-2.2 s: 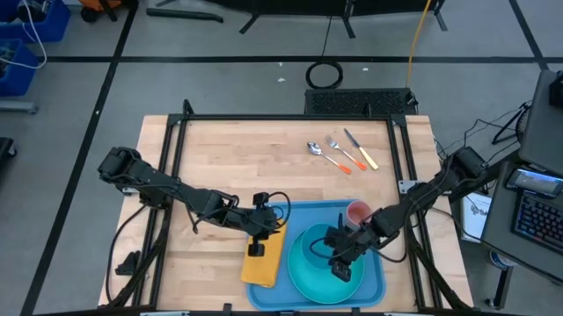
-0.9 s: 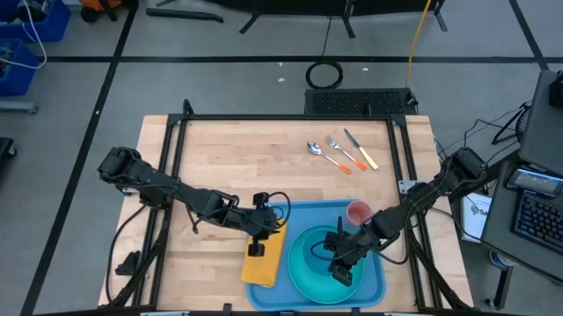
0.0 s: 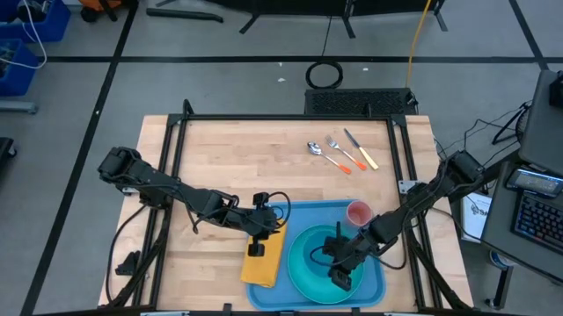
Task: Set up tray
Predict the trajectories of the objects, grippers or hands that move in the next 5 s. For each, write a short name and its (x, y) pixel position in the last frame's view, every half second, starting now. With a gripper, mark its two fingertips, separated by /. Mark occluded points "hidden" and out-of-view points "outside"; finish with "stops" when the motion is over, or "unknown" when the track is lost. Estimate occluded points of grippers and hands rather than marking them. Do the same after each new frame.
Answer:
yellow napkin: (264, 252) (264, 252) (264, 252) (264, 252) (265, 251) (271, 253) (276, 247) stops
robot's left gripper: (280, 224)/(279, 230) (279, 224)/(279, 230) (265, 224)/(266, 229) (260, 250)/(260, 250) (260, 259)/(260, 259) (271, 261)/(271, 261) (275, 256)/(275, 257) (276, 249)/(276, 251) (276, 211)/(278, 228) (279, 207)/(279, 232) (261, 199)/(258, 223)
robot's right gripper: (330, 277)/(330, 277) (323, 264)/(323, 264) (311, 260)/(311, 260) (315, 253)/(315, 253) (314, 247)/(314, 247) (314, 247)/(314, 247) (314, 247)/(314, 247) (311, 243)/(310, 240) (303, 223)/(304, 214) (314, 169)/(317, 163) (333, 147)/(336, 142)

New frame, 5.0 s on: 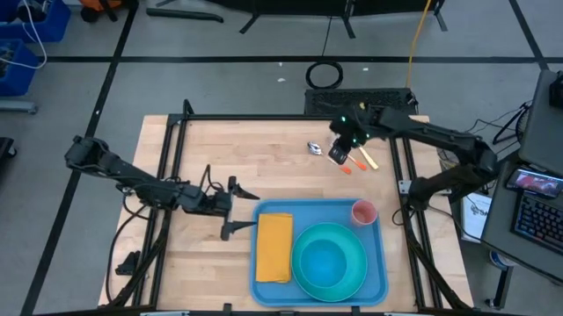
orange-handled fork: (347, 154) (347, 154) (347, 154) (347, 154) (347, 154) (347, 154) (347, 153) (346, 151) (343, 148) (337, 150) (326, 157)
robot's right gripper: (333, 147)/(336, 142) (347, 150)/(350, 146) (345, 153)/(349, 149) (345, 156)/(348, 152) (346, 154)/(350, 150) (348, 155)/(351, 151) (348, 155)/(351, 151) (348, 153)/(348, 153) (347, 150)/(347, 150) (341, 150)/(341, 150) (331, 158)/(331, 158)

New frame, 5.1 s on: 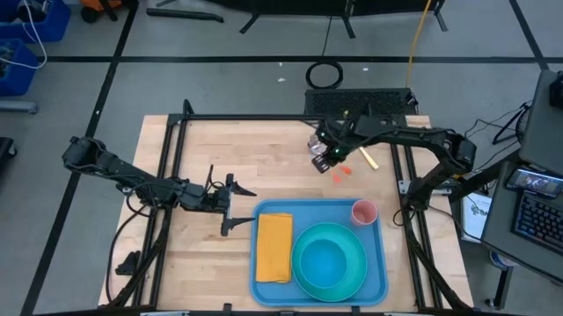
orange-handled fork: (324, 159) (305, 175) (286, 191) (270, 205) (266, 207) (263, 201) (259, 188) (255, 174) (254, 168) (254, 173) (254, 178)
robot's left gripper: (257, 196)/(256, 219) (256, 200)/(254, 223) (254, 206)/(251, 228) (251, 205)/(249, 227) (253, 198)/(254, 218) (255, 196)/(256, 216) (250, 189)/(256, 208) (237, 174)/(250, 192) (250, 176)/(260, 192) (250, 176)/(255, 183) (255, 182)/(255, 183)
robot's right gripper: (326, 163)/(326, 163) (301, 182)/(301, 182) (280, 206)/(280, 206) (269, 208)/(269, 208) (264, 210)/(264, 210) (263, 212)/(263, 212) (257, 186)/(257, 186) (253, 171)/(253, 171) (251, 171)/(251, 171) (252, 176)/(252, 176) (252, 177)/(253, 177)

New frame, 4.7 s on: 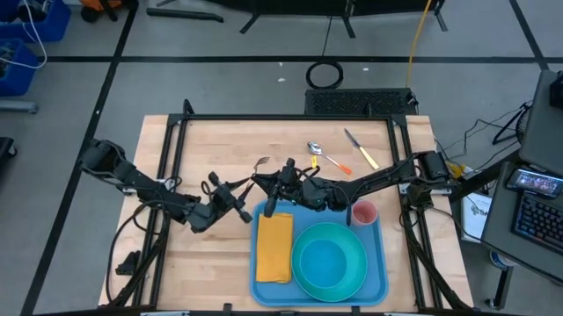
orange-handled fork: (254, 174) (253, 181) (258, 196) (257, 196) (256, 198) (262, 217) (267, 237) (267, 248) (264, 248) (267, 251) (270, 247)
robot's left gripper: (251, 178)/(254, 182) (256, 185)/(256, 185) (262, 206)/(262, 206) (263, 211)/(263, 212) (262, 216)/(263, 217) (268, 237)/(268, 237) (276, 261)/(276, 261) (271, 270)/(271, 270) (264, 271)/(264, 271) (267, 271)/(267, 270) (272, 263)/(272, 263)
robot's right gripper: (253, 176)/(253, 176) (253, 179)/(253, 179) (251, 195)/(253, 189) (257, 203)/(260, 194) (285, 198)/(287, 190) (303, 207)/(305, 199) (304, 212)/(306, 204) (306, 216)/(307, 208) (307, 221)/(308, 212) (307, 222)/(308, 214) (309, 226)/(309, 218)

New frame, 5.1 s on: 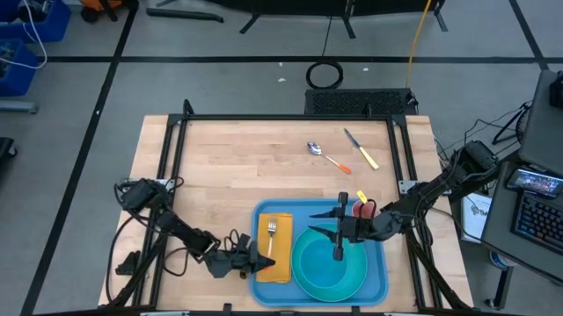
robot's left gripper: (273, 261)/(273, 260) (276, 264)/(277, 263) (277, 263)/(278, 263) (278, 264)/(279, 264) (276, 264)/(280, 262) (272, 275)/(279, 273) (273, 274)/(279, 273) (274, 272)/(280, 268) (266, 275)/(277, 273) (263, 253)/(271, 256) (253, 265)/(263, 269)

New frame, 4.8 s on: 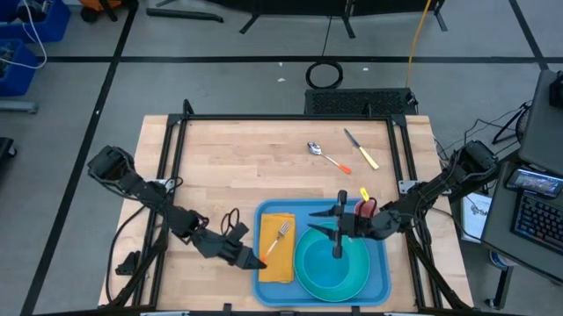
robot's left gripper: (259, 263)/(267, 267) (261, 251)/(268, 260) (260, 250)/(259, 273) (253, 254)/(251, 280) stops
robot's right gripper: (308, 224)/(309, 215) (304, 226)/(305, 218) (298, 223)/(298, 217) (289, 228)/(289, 222) (288, 227)/(289, 222) (288, 229)/(289, 224) (286, 231)/(287, 227) (283, 234)/(284, 230) (283, 233)/(283, 232) (286, 230)/(287, 226) (283, 229)/(286, 222)

